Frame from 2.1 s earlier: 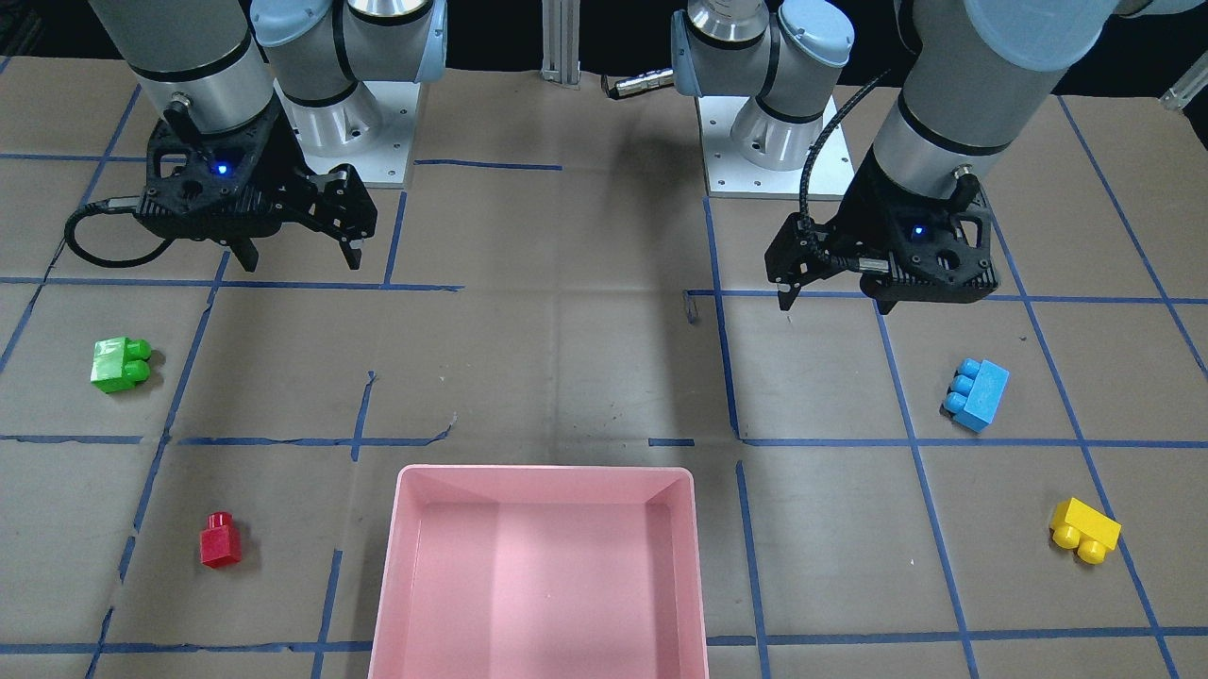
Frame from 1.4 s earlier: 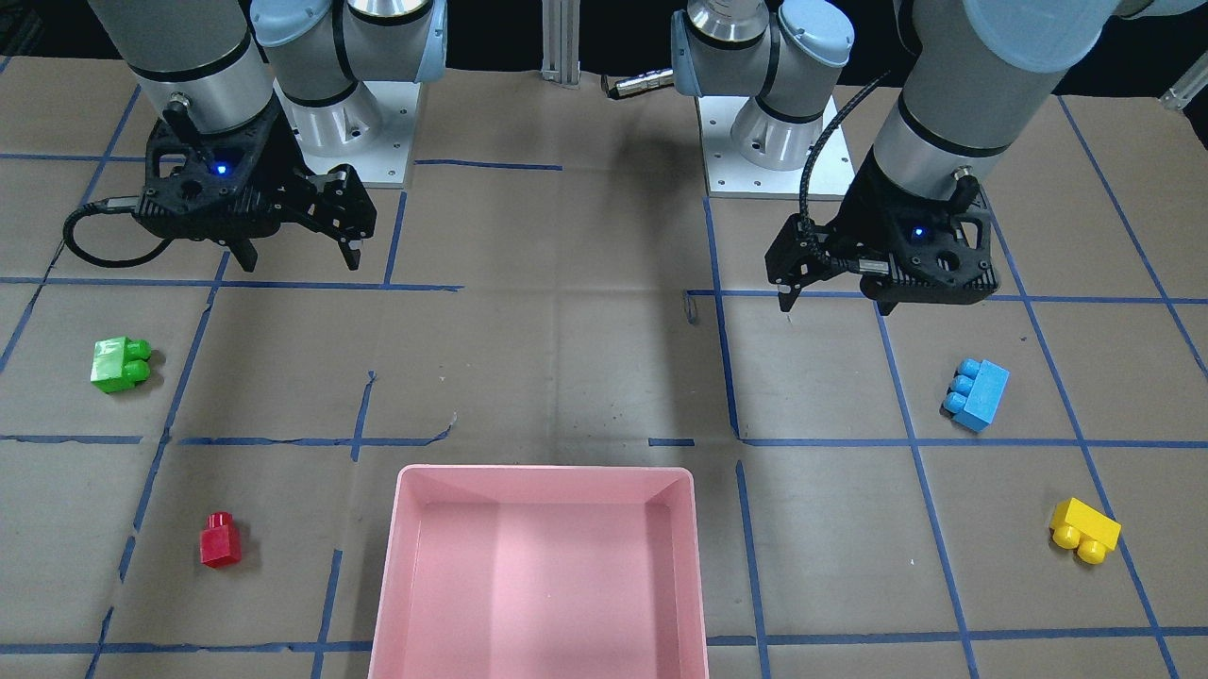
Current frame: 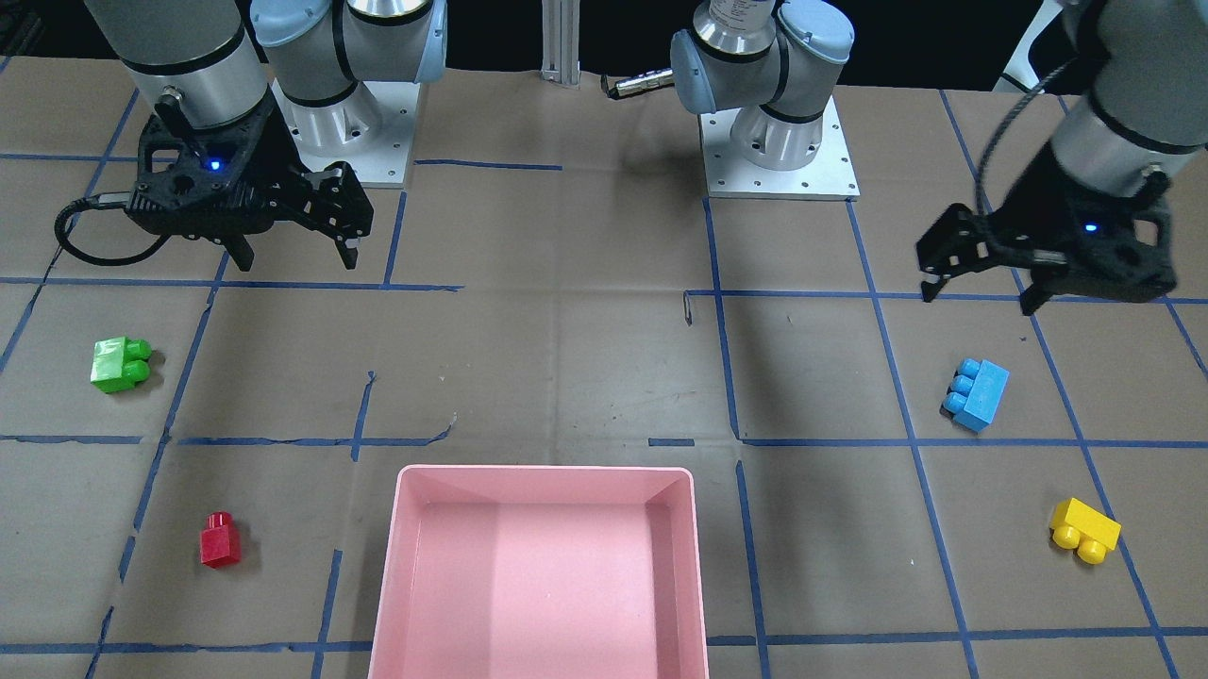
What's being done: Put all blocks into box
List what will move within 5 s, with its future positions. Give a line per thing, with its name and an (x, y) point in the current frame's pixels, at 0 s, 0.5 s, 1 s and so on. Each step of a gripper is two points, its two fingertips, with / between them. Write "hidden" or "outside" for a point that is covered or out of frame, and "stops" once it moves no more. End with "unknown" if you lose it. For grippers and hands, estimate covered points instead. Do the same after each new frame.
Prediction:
green block: (121, 364) (121, 364) (121, 364) (121, 364) (121, 364) (121, 364) (121, 364) (111, 363) (91, 359) (67, 356) (12, 348)
robot's left gripper: (1008, 310)/(918, 298) (1136, 314)/(1050, 295) (1146, 336)/(1069, 301) (1076, 349)/(1011, 311) (1037, 395)/(974, 361) (1018, 430)/(959, 396) (1003, 427)/(948, 391) (996, 420)/(941, 384) (992, 415)/(943, 383) (989, 412)/(951, 388) (1005, 413)/(966, 389)
robot's right gripper: (353, 264)/(258, 265) (325, 273)/(230, 276) (184, 299)/(89, 306) (164, 332)/(85, 340) (166, 344)/(91, 357) (154, 355)/(81, 368) (159, 348)/(89, 360) (166, 347)/(103, 359) (153, 348)/(109, 355) (110, 350)/(98, 352) (47, 340)/(33, 342)

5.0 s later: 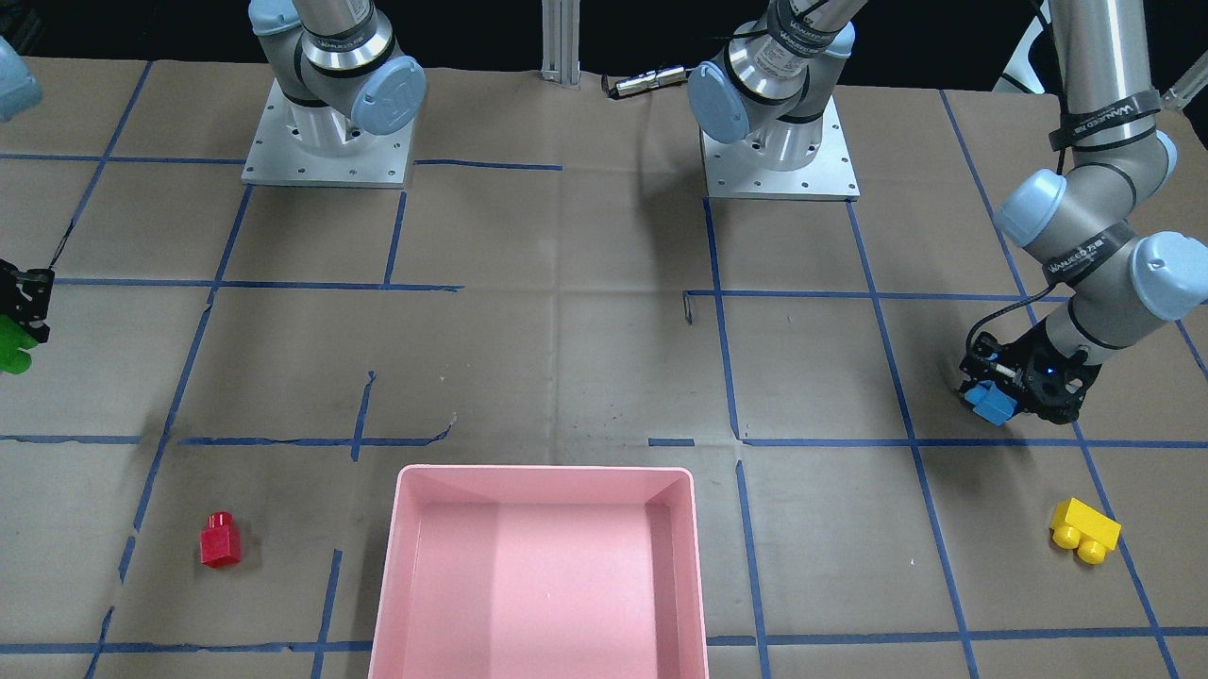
green block: (8, 345) (93, 397) (235, 458) (518, 543) (625, 551) (643, 548) hidden hidden hidden (644, 547) (644, 547)
blue block: (993, 394) (1043, 396) (1063, 400) (1002, 409) (945, 476) (756, 572) hidden hidden hidden (615, 590) (615, 590)
robot's left gripper: (1003, 413)/(965, 389) (1064, 410)/(1017, 390) (1088, 417)/(1033, 405) (1022, 437)/(969, 437) (951, 524)/(897, 531) (786, 608)/(729, 625) (637, 608)/(581, 624) (640, 609)/(557, 632) (764, 581)/(668, 601) (995, 528)/(897, 530) (1169, 521)/(1081, 519)
robot's right gripper: (50, 340)/(37, 342) (62, 374)/(46, 380) (346, 457)/(334, 469) (542, 511)/(532, 530) (566, 484)/(530, 558) (453, 479)/(390, 560) (269, 463)/(181, 508) (219, 485)/(127, 502) (230, 519)/(143, 533) (255, 515)/(176, 528) (254, 519)/(187, 531)

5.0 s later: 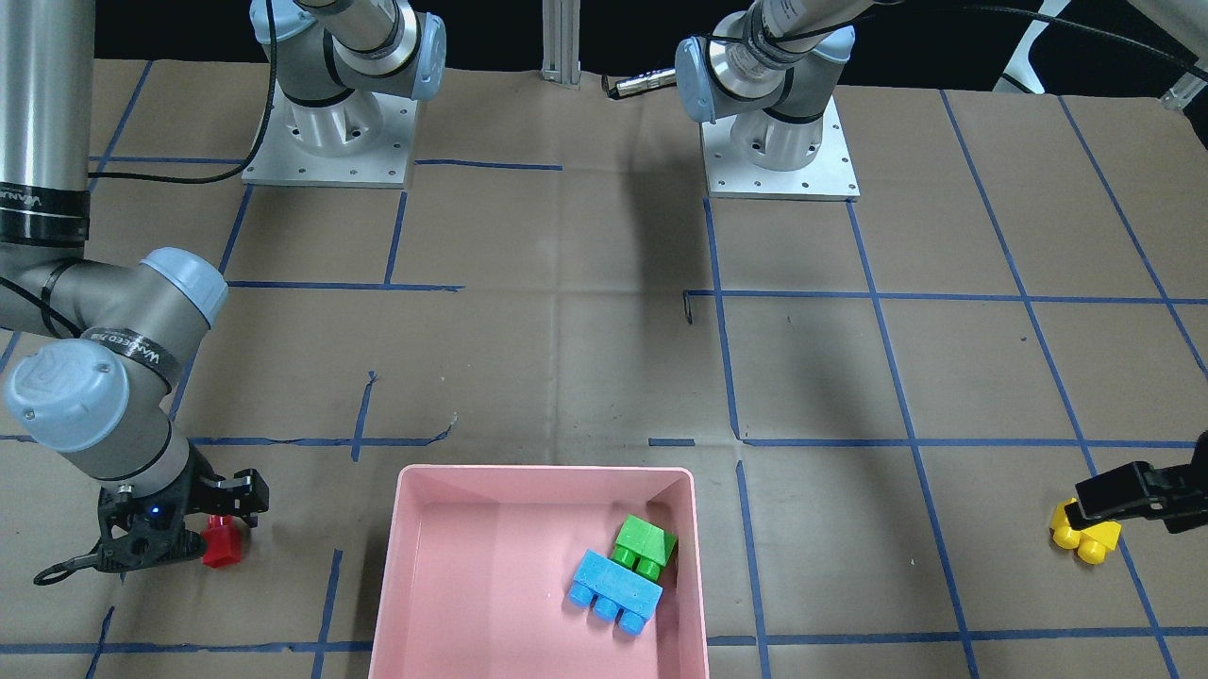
red block: (221, 539) (218, 540) (215, 541) (196, 538) (303, 557) (422, 578) (541, 600) (549, 615) (532, 630) (517, 643) (517, 643)
yellow block: (1085, 530) (1085, 530) (1085, 530) (1085, 530) (1085, 530) (1085, 530) (1085, 530) (1101, 511) (1120, 489) (1127, 469) (970, 488)
robot's left gripper: (1164, 521)/(1076, 519) outside/(1169, 532) outside/(1200, 534) (1173, 466)/(1159, 528) (1125, 487)/(1114, 545) (1099, 503)/(1087, 559) (1092, 506)/(1081, 559) (1089, 518)/(1082, 553) (1099, 516)/(1092, 551) (1139, 470)/(1122, 505) (1007, 465)/(967, 488)
robot's right gripper: (255, 519)/(187, 530) (251, 528)/(186, 539) (237, 530)/(207, 534) (223, 518)/(190, 522) (365, 473)/(334, 487) (511, 548)/(483, 568) (583, 571)/(547, 597) (547, 510)/(468, 551) (495, 427)/(407, 456) (465, 363)/(372, 379) (393, 266)/(299, 269)

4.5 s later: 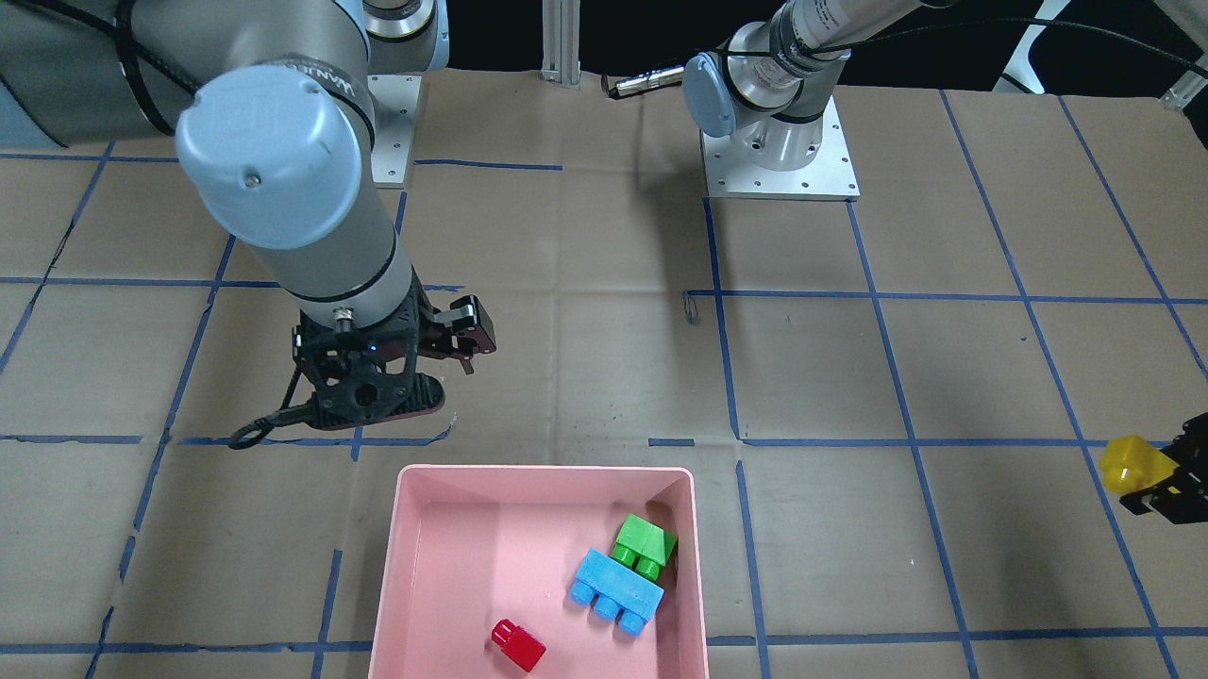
yellow block: (1138, 468) (981, 487) (825, 506) (691, 534) (625, 586) (603, 654) (600, 664) stops
robot's left gripper: (1139, 474)/(1124, 509) (1022, 464)/(983, 488) (814, 493)/(761, 502) (692, 573)/(639, 575) (647, 603)/(593, 603) (665, 600)/(579, 599) (727, 560)/(628, 559) (857, 458)/(762, 454) (883, 349)/(792, 345) (889, 300)/(797, 297) (886, 292)/(795, 289)
robot's right gripper: (469, 367)/(377, 385) (396, 273)/(302, 277) (372, 220)/(283, 219) (363, 225)/(277, 223) (365, 226)/(280, 224) (365, 235)/(280, 233) (367, 252)/(282, 250) stops

